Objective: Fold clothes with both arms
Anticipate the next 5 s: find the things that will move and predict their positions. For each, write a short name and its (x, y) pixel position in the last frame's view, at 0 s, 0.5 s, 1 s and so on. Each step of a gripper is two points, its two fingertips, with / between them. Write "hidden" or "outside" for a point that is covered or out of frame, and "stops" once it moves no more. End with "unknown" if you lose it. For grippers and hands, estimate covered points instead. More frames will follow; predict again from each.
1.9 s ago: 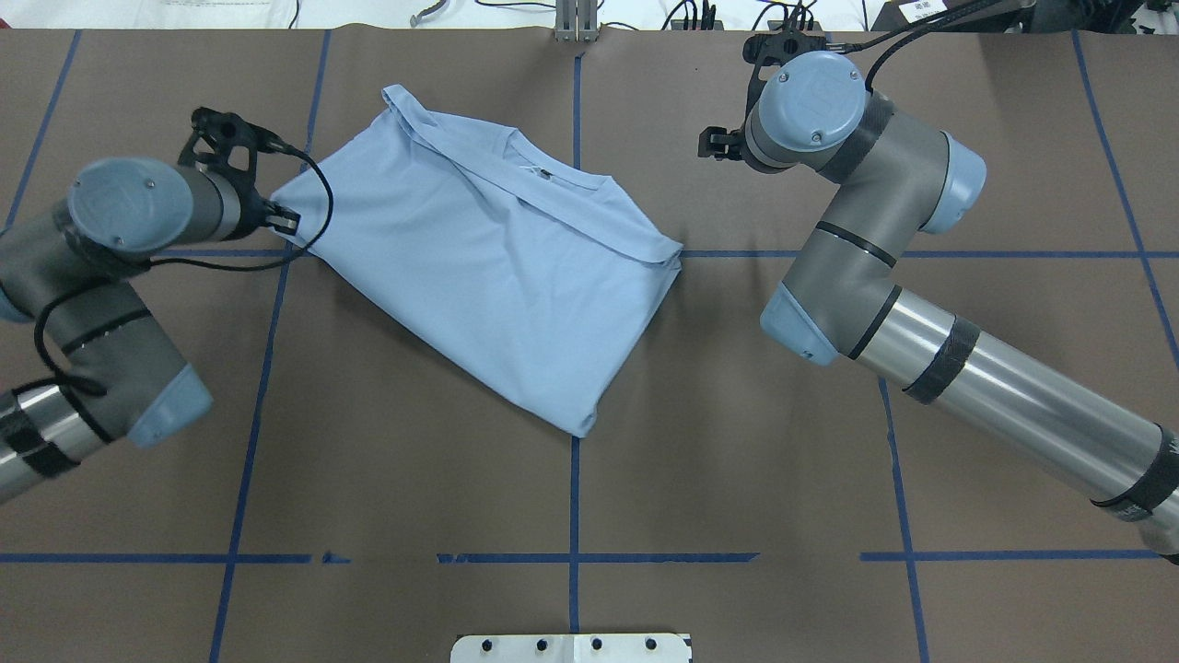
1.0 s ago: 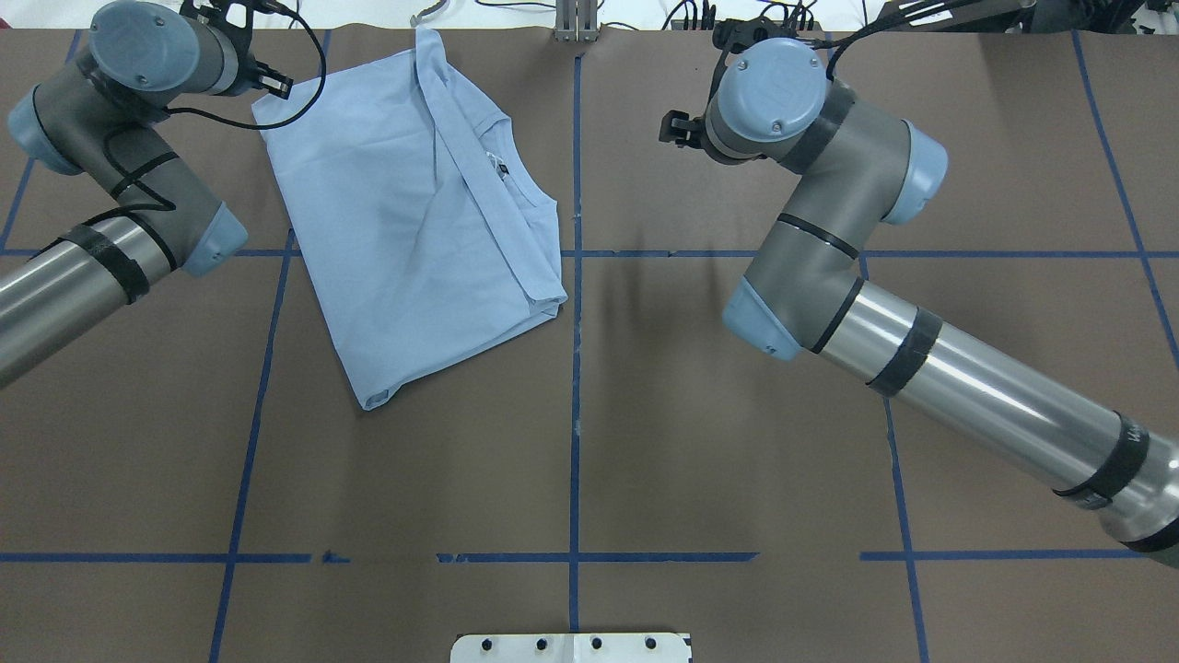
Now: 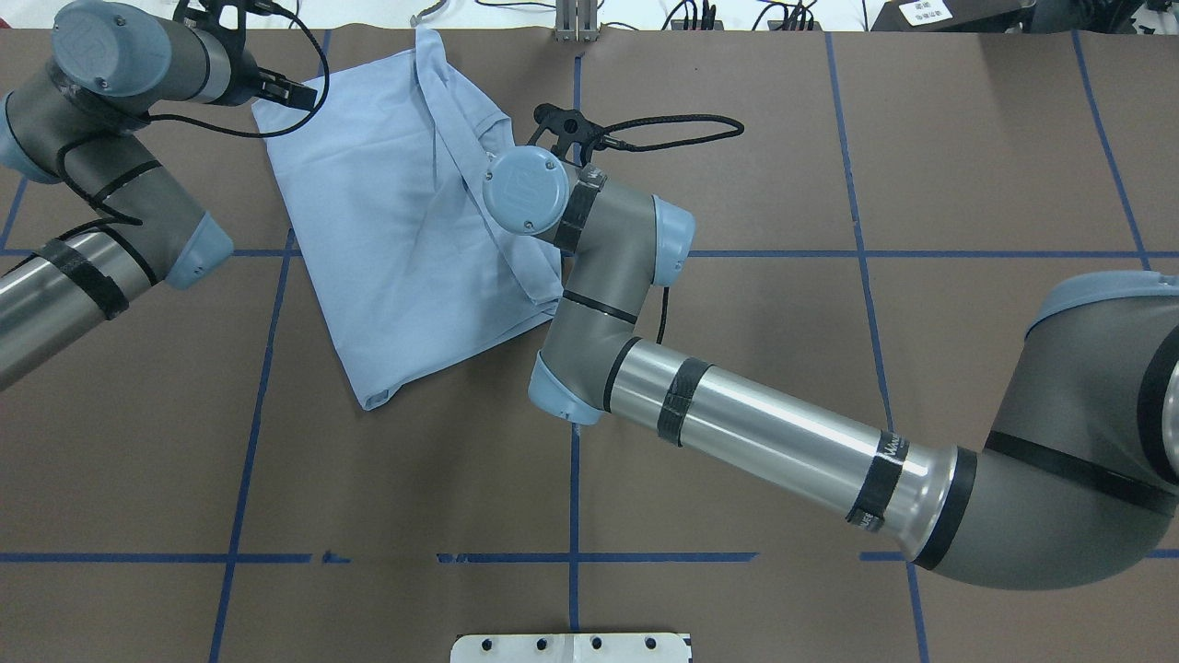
light blue shirt: (409, 219) (409, 219) (409, 219) (409, 219) (451, 263) (526, 323) (571, 359) stops
robot's left gripper: (248, 70)/(310, 95) (247, 75)/(308, 100) (246, 77)/(308, 102) (244, 82)/(305, 107) (246, 83)/(307, 108) (253, 87)/(314, 112) stops
robot's right gripper: (532, 197)/(576, 215) (532, 216)/(571, 229) (532, 223)/(565, 233) (534, 225)/(535, 225) (563, 281)/(565, 281) (668, 397)/(670, 397) (682, 416)/(705, 417) (627, 437)/(692, 424) (629, 480)/(681, 456) (646, 519)/(692, 494) (655, 528)/(692, 507)

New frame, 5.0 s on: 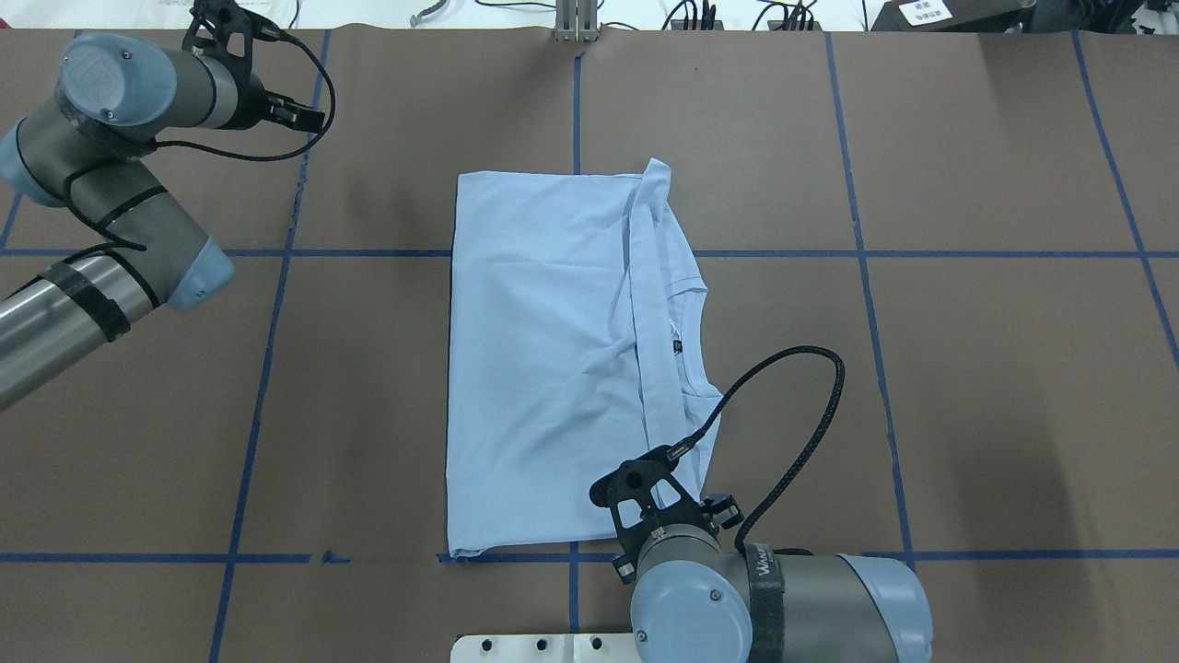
light blue shirt: (571, 359) (571, 359) (571, 359) (571, 359) (571, 359) (571, 359) (571, 359) (571, 359) (571, 359) (580, 364) (601, 374)
robot's right gripper: (655, 528)/(692, 507) (670, 514)/(682, 508) (681, 489)/(681, 489) (723, 487)/(723, 487) (662, 520)/(703, 506) (651, 533)/(708, 511) (664, 521)/(696, 508) (671, 515)/(691, 506) (685, 492)/(686, 492) (745, 483)/(747, 483) (761, 535)/(763, 535)

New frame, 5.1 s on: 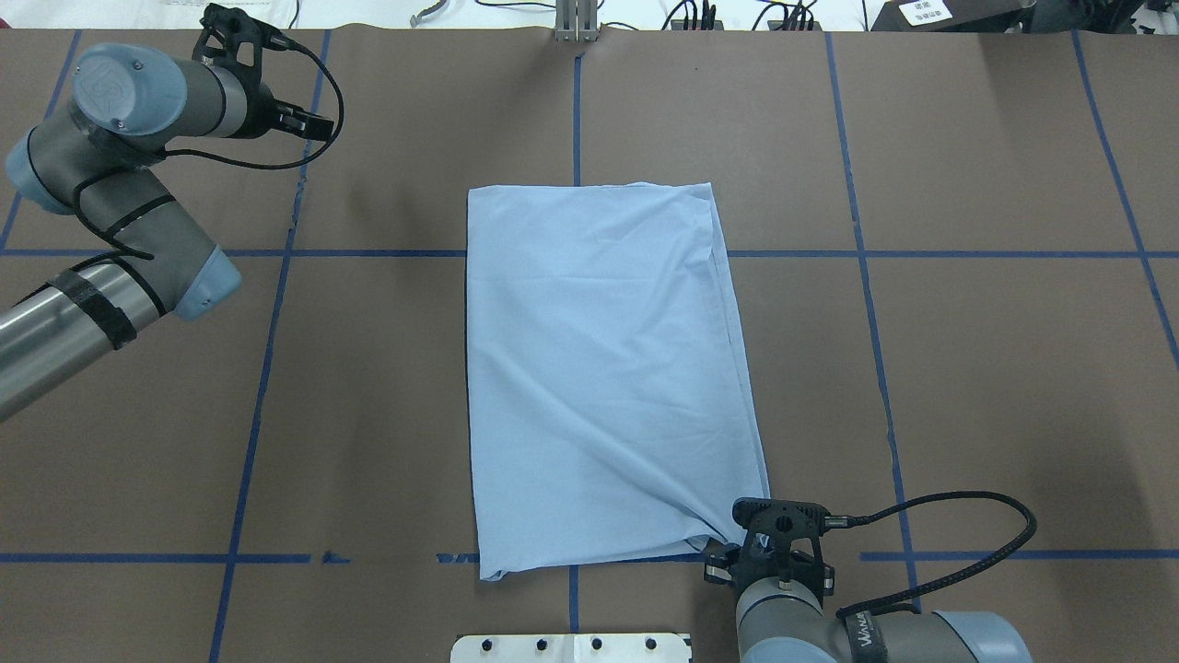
robot's left gripper: (269, 102)/(328, 125) (284, 99)/(343, 120) (355, 177)/(415, 180) (424, 358)/(492, 345) (453, 494)/(514, 475) (466, 552)/(515, 537) (467, 565)/(516, 551) (475, 567)/(516, 555) (493, 557)/(508, 553) (503, 551)/(505, 550) (504, 548)/(506, 547)
robot's right gripper: (754, 541)/(766, 542) (703, 481)/(750, 483) (660, 403)/(730, 417) (667, 365)/(729, 398) (672, 360)/(733, 393) (672, 361)/(733, 394) (673, 361)/(733, 395) (674, 361)/(734, 396) (675, 363)/(734, 397) (682, 398)/(734, 436) (682, 463)/(729, 501)

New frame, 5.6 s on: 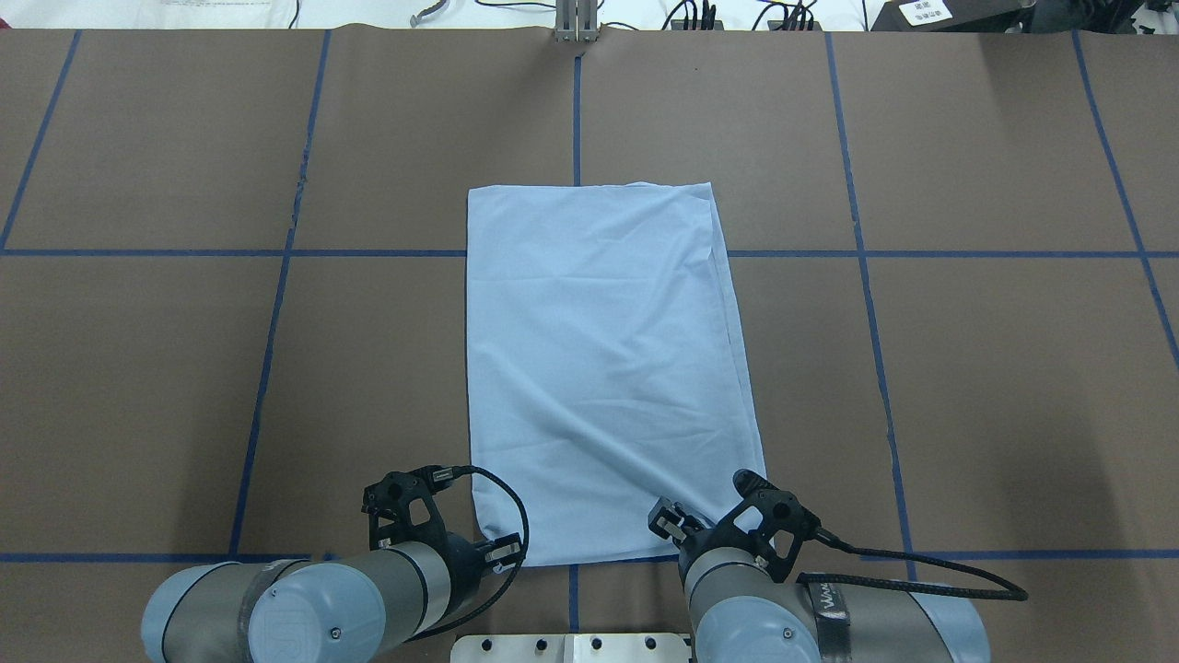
light blue shirt: (608, 378) (608, 378) (608, 378) (608, 378) (608, 380) (605, 404) (599, 404) (593, 373) (593, 363) stops
robot's left gripper: (503, 548)/(506, 547) (503, 547)/(506, 547) (503, 547)/(506, 546) (504, 548)/(506, 547) (509, 543)/(511, 542) (499, 540)/(502, 539) (477, 497)/(480, 496) (476, 356)/(479, 355) (486, 295)/(488, 295) (493, 286)/(495, 286) (453, 253)/(497, 254)
robot's right gripper: (675, 511)/(725, 546) (669, 516)/(716, 548) (667, 511)/(704, 538) (681, 517)/(683, 519) (677, 506)/(679, 508) (682, 504)/(684, 506) (679, 496)/(682, 498) (658, 385)/(660, 387) (640, 315)/(643, 317) (644, 292)/(646, 293) (630, 269)/(668, 286)

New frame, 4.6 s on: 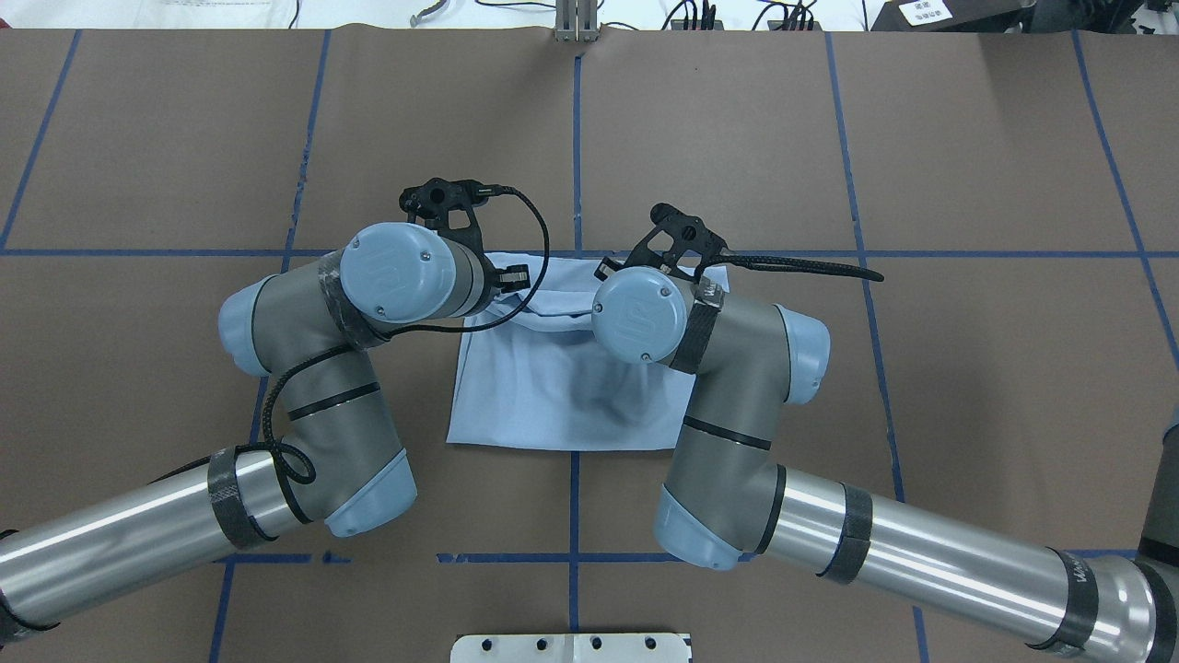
robot's left gripper: (492, 285)/(496, 285) (440, 239)/(490, 243) (397, 218)/(463, 229) stops
robot's right gripper: (645, 290)/(648, 292) (626, 268)/(670, 287) (589, 324)/(656, 334) (614, 298)/(678, 301) (708, 204)/(772, 199) (656, 207)/(723, 208) (632, 312)/(700, 307) (628, 324)/(690, 313) (636, 323)/(685, 311) (666, 304)/(684, 298) (732, 262)/(745, 256)

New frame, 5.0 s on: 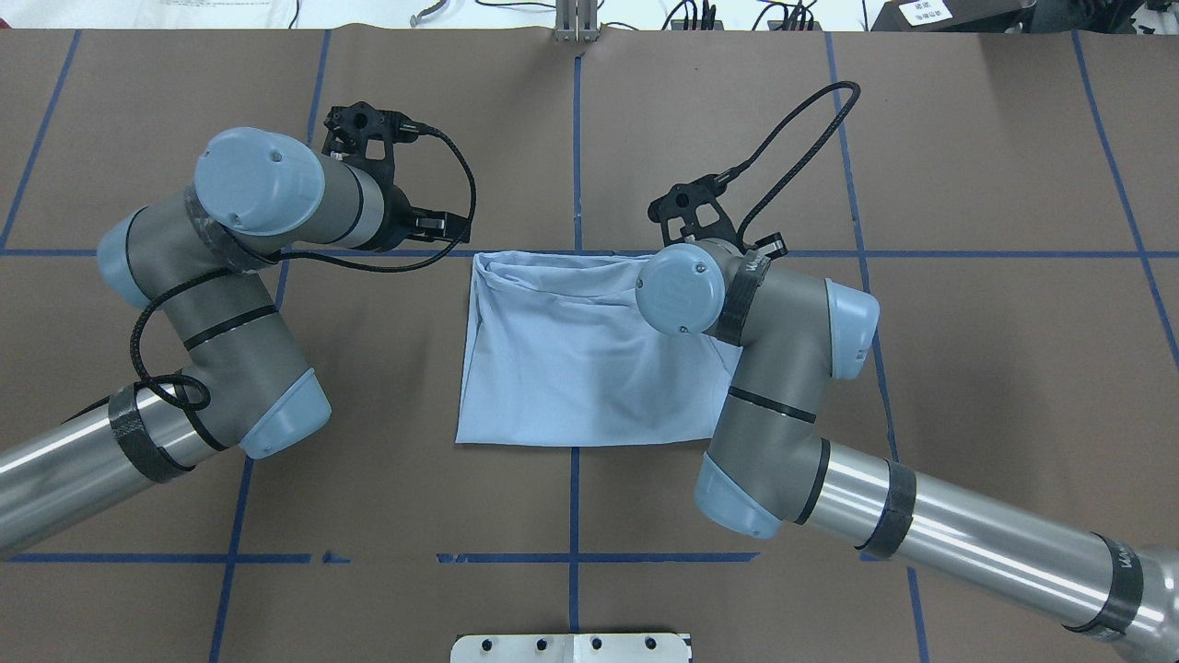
light blue shirt: (604, 350) (604, 350) (604, 350) (604, 350) (586, 331) (568, 311) stops
robot's left gripper: (395, 225)/(460, 233) (395, 225)/(460, 233) (427, 268)/(492, 277) (468, 329)/(532, 340) (460, 296)/(523, 304) (409, 205)/(471, 213) (376, 156)/(439, 166) (369, 163)/(433, 174) (306, 147)/(375, 166) (53, 119)/(132, 160) outside
robot's right gripper: (732, 262)/(746, 256) (683, 256)/(741, 237) (667, 230)/(735, 219) (680, 212)/(749, 203) (683, 211)/(752, 203) (685, 212)/(754, 204) (686, 215)/(755, 206) (697, 208)/(766, 199) (789, 161)/(859, 145) (1066, 135)/(1138, 107) outside

